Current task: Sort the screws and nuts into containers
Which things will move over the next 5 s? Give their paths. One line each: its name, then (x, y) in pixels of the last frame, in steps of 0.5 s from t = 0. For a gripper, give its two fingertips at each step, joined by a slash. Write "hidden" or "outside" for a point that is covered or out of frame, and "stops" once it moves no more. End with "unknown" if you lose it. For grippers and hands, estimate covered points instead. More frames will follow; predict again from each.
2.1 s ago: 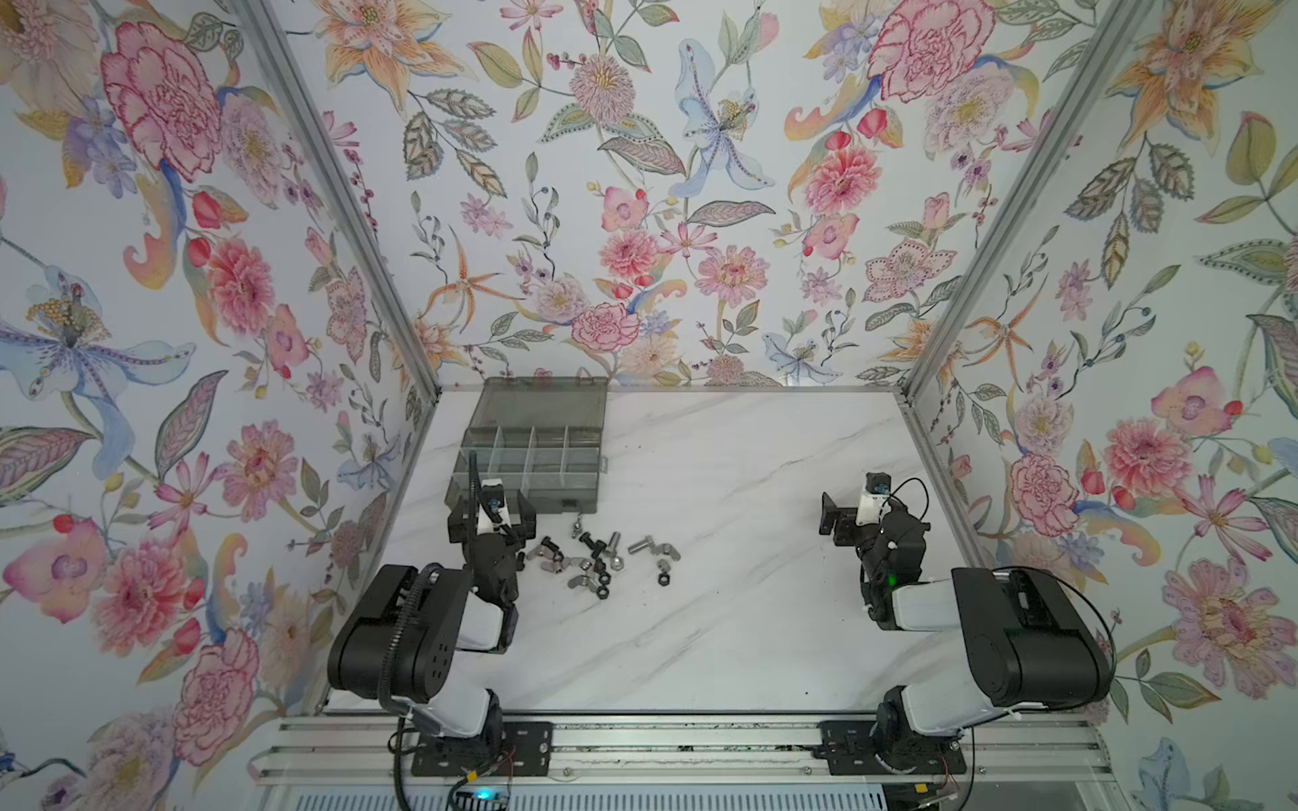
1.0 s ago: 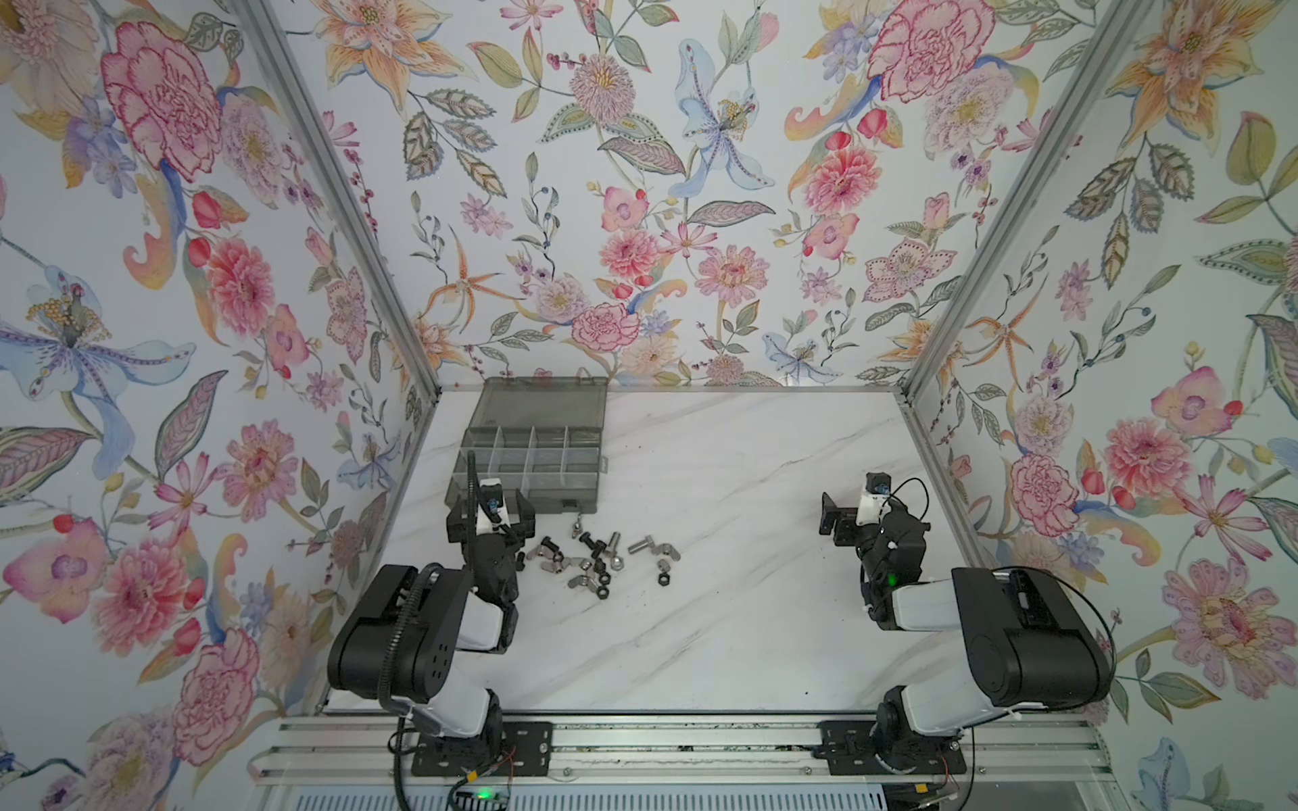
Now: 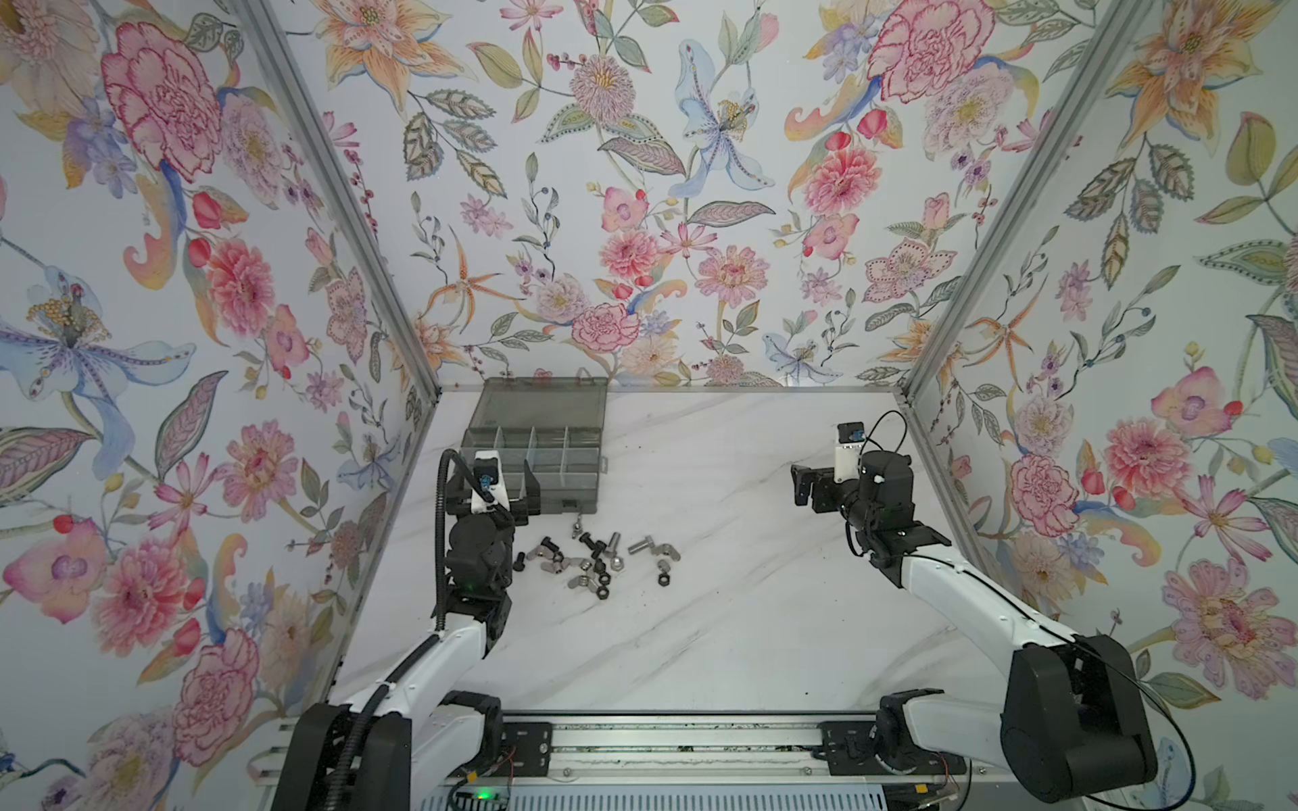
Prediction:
robot's left gripper: (466, 465)/(525, 463) (513, 505)/(565, 505) (529, 520)/(578, 520) (546, 518)/(584, 519) (559, 520)/(592, 522) (565, 523)/(593, 524) stops
robot's right gripper: (793, 466)/(841, 459) (728, 514)/(769, 502) (711, 516)/(752, 504) (711, 516)/(753, 504) (711, 516)/(753, 505) (712, 517)/(753, 505) (713, 520)/(754, 509) (713, 522)/(754, 511) stops

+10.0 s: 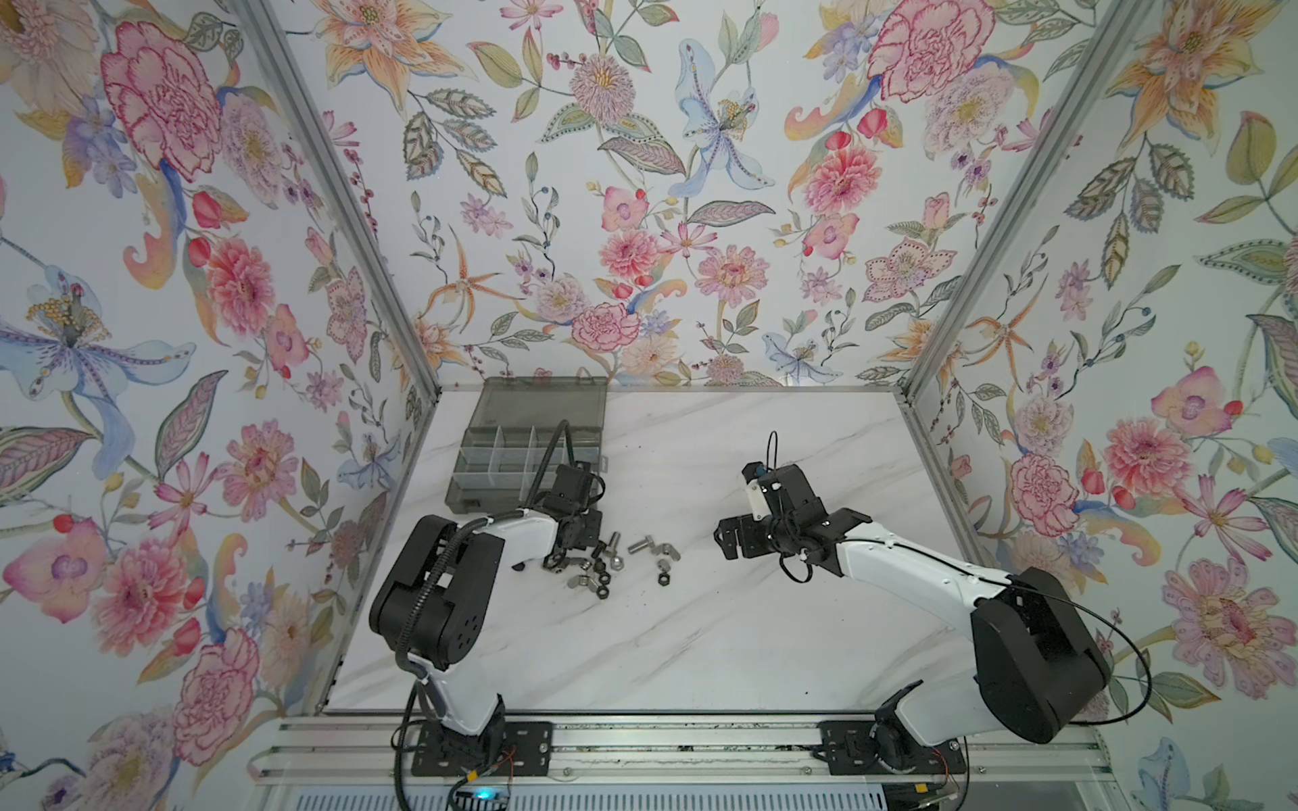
robot's left gripper: (577, 522)/(586, 524) (576, 521)/(584, 522) (555, 483)/(564, 483) (494, 441)/(503, 440) (474, 443)/(482, 442) (472, 449)/(481, 447) (475, 460)/(483, 459) (465, 458)/(489, 453) (491, 461)/(522, 456) (534, 542)/(567, 538) (540, 572)/(574, 565)
robot's right gripper: (715, 534)/(756, 523) (715, 534)/(757, 523) (715, 532)/(757, 521) (711, 536)/(753, 524) (703, 532)/(744, 520) (698, 530)/(739, 518) (698, 530)/(739, 518) (698, 528)/(740, 515) (699, 530)/(740, 517) (691, 541)/(731, 525) (688, 543)/(728, 527)

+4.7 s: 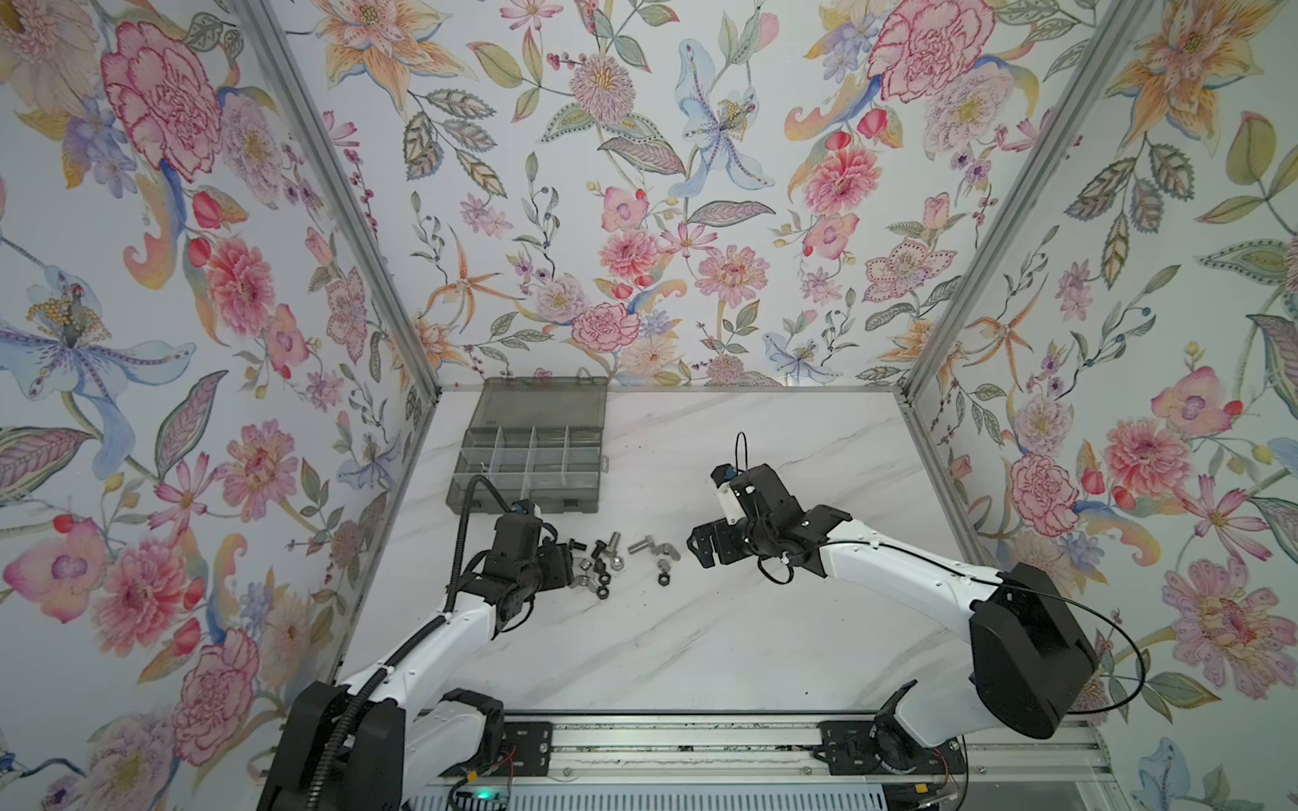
robot's left gripper: (538, 563)/(571, 557) (538, 573)/(573, 567) (537, 568)/(574, 561) (529, 564)/(568, 556) (522, 553)/(561, 541) (531, 529)/(568, 520) (539, 534)/(574, 526) (546, 552)/(582, 545) (540, 563)/(578, 557) (528, 556)/(568, 553) (514, 564)/(554, 561)

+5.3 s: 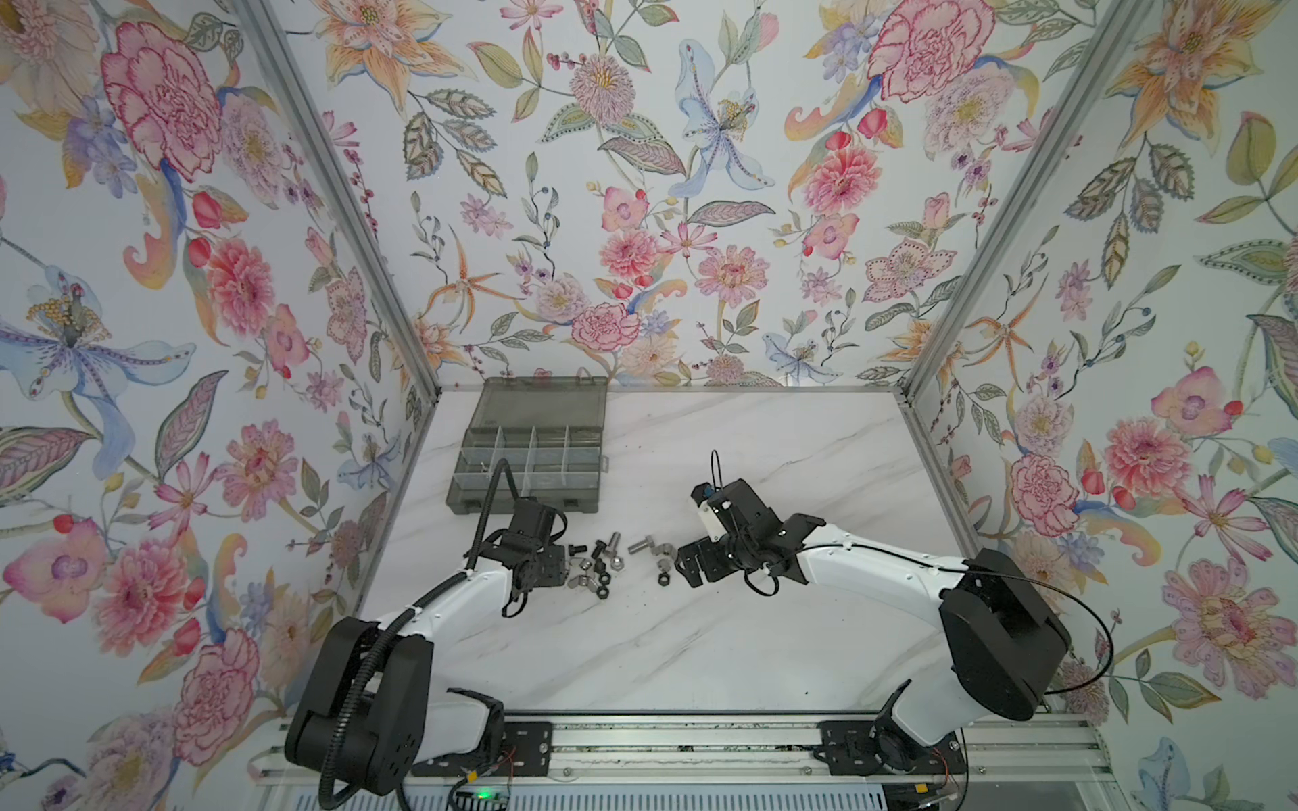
robot's left gripper: (515, 567)/(555, 565) (515, 569)/(554, 570) (521, 570)/(554, 571) (528, 569)/(558, 571) (536, 566)/(558, 567) (540, 569)/(558, 569) (543, 570)/(555, 570) (543, 557)/(552, 557) (502, 498)/(511, 497) (467, 460)/(475, 458) (466, 445)/(474, 443)

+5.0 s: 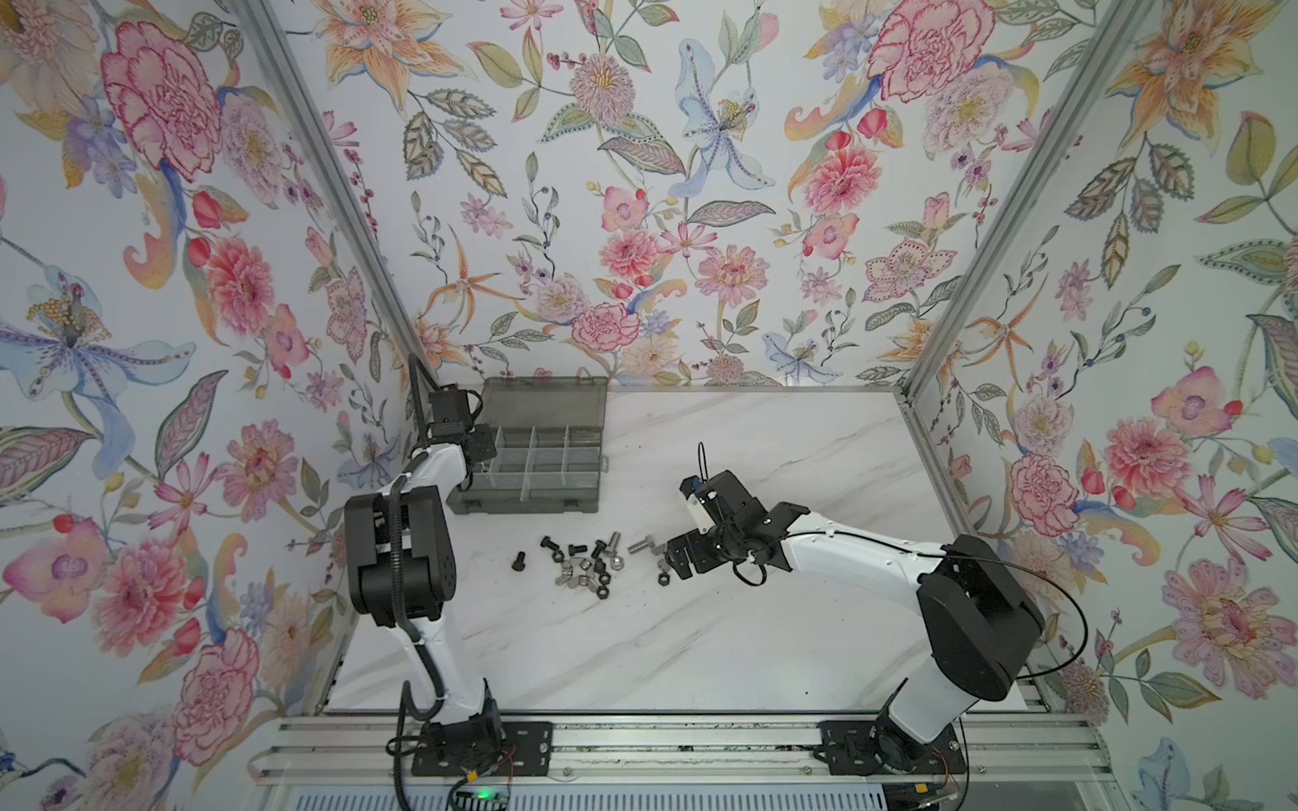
robot's left gripper: (466, 444)/(474, 442) (471, 455)/(478, 453) (467, 457)/(489, 451) (531, 463)/(562, 461) (544, 537)/(577, 535) (556, 564)/(584, 563) (554, 573)/(576, 572) (554, 573)/(575, 572) (555, 569)/(572, 568) (560, 566)/(570, 565) (528, 512)/(537, 511)

